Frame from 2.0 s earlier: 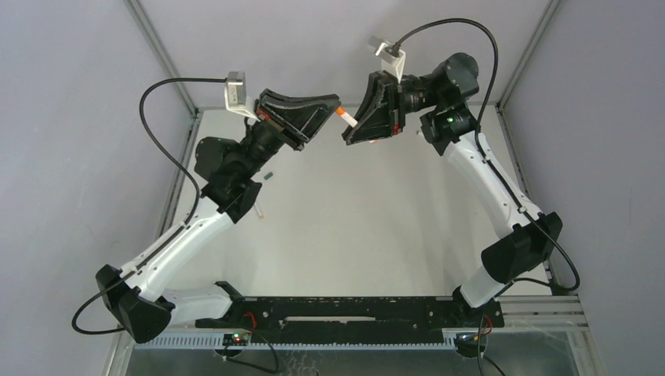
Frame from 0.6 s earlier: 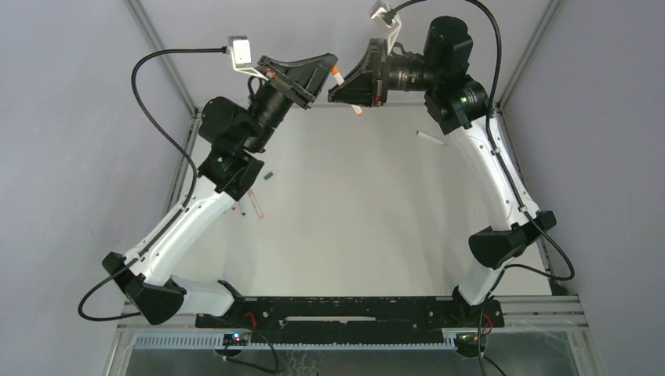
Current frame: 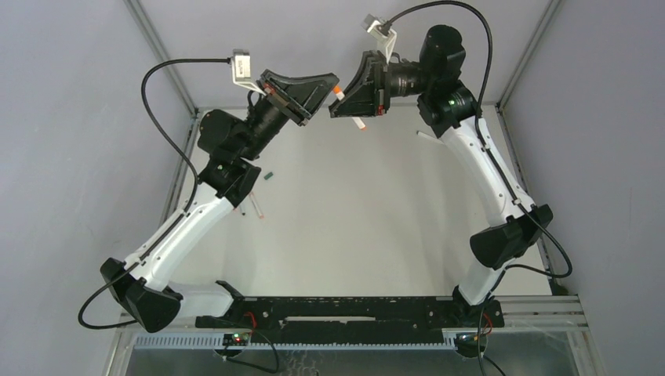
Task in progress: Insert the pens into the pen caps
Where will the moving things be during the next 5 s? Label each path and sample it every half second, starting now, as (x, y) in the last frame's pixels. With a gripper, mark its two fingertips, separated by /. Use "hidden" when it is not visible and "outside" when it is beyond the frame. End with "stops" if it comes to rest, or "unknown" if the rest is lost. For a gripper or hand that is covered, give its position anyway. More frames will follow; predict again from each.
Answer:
white pen with orange end: (351, 109) (356, 146) (349, 175) (319, 193) (277, 203) (262, 204) stops
orange pen cap: (337, 88) hidden hidden (311, 175) (269, 187) (255, 190) stops
robot's left gripper: (344, 85)/(344, 85) (352, 118)/(352, 118) (349, 150)/(349, 150) (318, 171)/(318, 171) (264, 187)/(264, 187) (248, 191)/(253, 188) (241, 173)/(250, 169) (232, 141)/(244, 138) (233, 148)/(245, 144) (235, 146)/(247, 141) (240, 147)/(251, 142)
robot's right gripper: (329, 112)/(328, 110) (332, 137)/(330, 126) (335, 160)/(337, 146) (361, 177)/(365, 162) (377, 193)/(385, 179) (382, 189)/(391, 175) (389, 179)/(400, 167) (400, 149)/(415, 143) (421, 139)/(434, 139) (419, 133)/(436, 133) (421, 138)/(431, 138)

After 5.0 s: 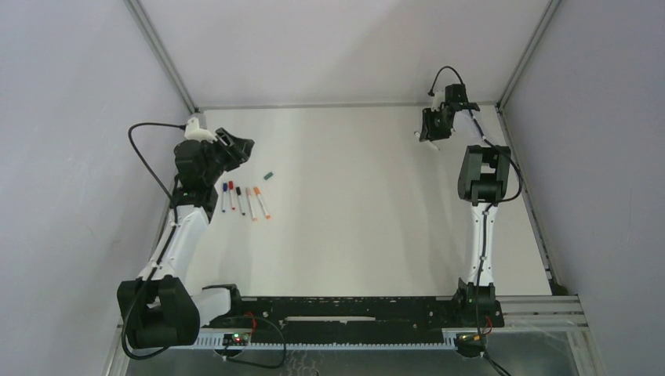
white pen with green tip: (427, 141) (418, 148) (400, 178) (386, 194) (378, 200) (378, 200) (378, 200) (368, 206) (357, 212) stops
robot's left gripper: (240, 147)/(252, 141) (242, 137)/(253, 132) (224, 130)/(245, 132) (273, 161)/(284, 160) (321, 179)/(339, 184) (364, 189)/(378, 192) (378, 201)/(386, 204) (379, 206)/(380, 206) (355, 217)/(355, 218) (344, 202)/(348, 207) (290, 172)/(309, 183)
robot's right gripper: (421, 139)/(431, 139) (416, 152)/(419, 152) (401, 182)/(402, 182) (369, 201)/(376, 201) (392, 172)/(397, 170) (402, 169)/(406, 168) (404, 175)/(408, 174) (404, 174)/(408, 173) (406, 185)/(409, 180) (398, 209)/(398, 198) (388, 224)/(384, 208)

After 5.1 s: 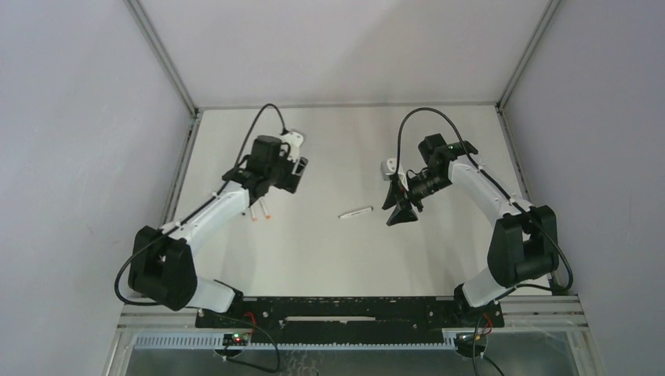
green pen cap: hidden hidden hidden (268, 176) (268, 176) (268, 176) (268, 176) (268, 176) (268, 176) (274, 180) (287, 195)
robot's left gripper: (279, 170)/(299, 181) (263, 176)/(274, 181) (263, 177)/(270, 180) (263, 171)/(270, 174) (265, 171)/(271, 173) (265, 171)/(271, 173) (267, 173)/(272, 174) (265, 173)/(271, 173) (266, 175)/(269, 173) (271, 177)/(272, 176) (286, 191)/(288, 190)
robot's right gripper: (387, 224)/(383, 208) (387, 221)/(384, 207) (389, 219)/(387, 205) (390, 218)/(388, 204) (392, 215)/(390, 201) (393, 212)/(391, 198) (395, 209)/(394, 196) stops

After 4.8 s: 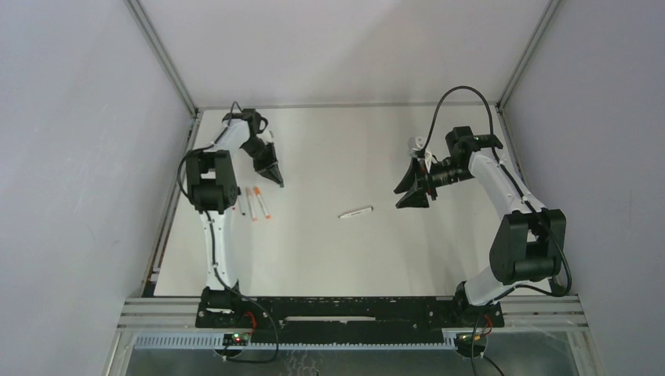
white pen with green tip: (355, 212) (355, 212) (355, 212) (355, 212) (356, 212) (358, 215) (359, 217) (360, 202) (360, 187) (361, 179) (361, 174)
green pen cap: (282, 185) (294, 209) (303, 223) stops
robot's left gripper: (280, 183)/(282, 182) (298, 216)/(301, 216) (305, 207)/(311, 208) (287, 173)/(296, 175) (264, 173)/(277, 172) (242, 167)/(269, 163) (270, 168)/(288, 167) (306, 174)/(317, 171) (343, 165)/(348, 163) (356, 162)/(358, 162) (358, 160)/(358, 160)
robot's right gripper: (397, 205)/(395, 191) (397, 205)/(395, 191) (388, 218)/(385, 203) (367, 224)/(362, 207) (357, 220)/(354, 205) (357, 220)/(355, 213) (360, 216)/(360, 216) (369, 191)/(369, 191) (361, 185)/(361, 185) (358, 177)/(358, 177) (358, 175)/(359, 173)

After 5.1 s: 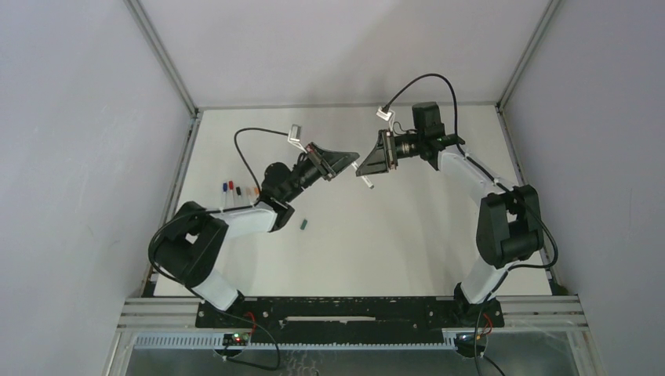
white pen with green tip: (362, 173) (358, 161) (356, 156) (365, 164) (372, 173) (374, 176) (375, 176) (376, 176) (379, 181) (381, 204) (373, 219)
green pen cap: (303, 223) (303, 223) (303, 223) (303, 223) (303, 223) (303, 223) (304, 224) (305, 226) (311, 228) (330, 234) (339, 237)
robot's left gripper: (357, 156)/(357, 156) (349, 141)/(349, 141) (347, 138)/(347, 138) (331, 139)/(338, 138) (296, 183)/(315, 185) (296, 215)/(310, 216) (300, 224)/(306, 225) (305, 226)/(306, 226) (312, 228)/(312, 228) (331, 238)/(331, 238) (340, 239)/(340, 239)
robot's right gripper: (357, 173)/(359, 170) (346, 163)/(346, 164) (341, 164)/(342, 164) (350, 167)/(350, 167) (363, 183)/(363, 182) (366, 186)/(366, 185) (367, 186)/(367, 184) (367, 186)/(367, 184) (371, 189)/(371, 187) (379, 210)/(377, 207) (370, 226)/(368, 223)

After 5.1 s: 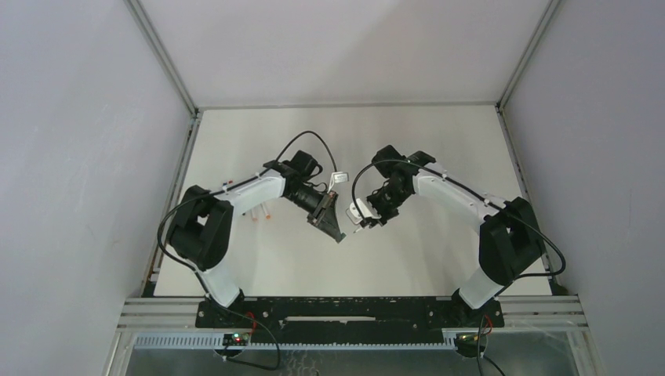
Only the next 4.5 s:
white pen with green tip: (371, 222) (364, 226) (363, 226) hidden (359, 234) (362, 232) (368, 217) (376, 188) (380, 166) (379, 164)
green pen cap: (341, 238) (343, 240) (344, 240) (345, 240) (343, 245) (345, 243) (350, 221) (356, 182) (360, 156) (358, 154)
robot's left gripper: (341, 240)/(341, 240) (343, 242)/(343, 242) (344, 241)/(344, 241) (344, 242)/(344, 242) (345, 242)/(345, 242) (347, 227)/(351, 229) (331, 175)/(340, 182) (311, 134)/(325, 156) (326, 141)/(331, 173) (346, 135)/(348, 165)
robot's right gripper: (369, 227)/(366, 223) (364, 227)/(361, 224) (362, 229)/(360, 225) (359, 233)/(357, 230) (358, 237)/(355, 234) (360, 240)/(357, 236) (363, 233)/(361, 230) (366, 198)/(365, 194) (369, 173)/(367, 169) (365, 177)/(363, 174)

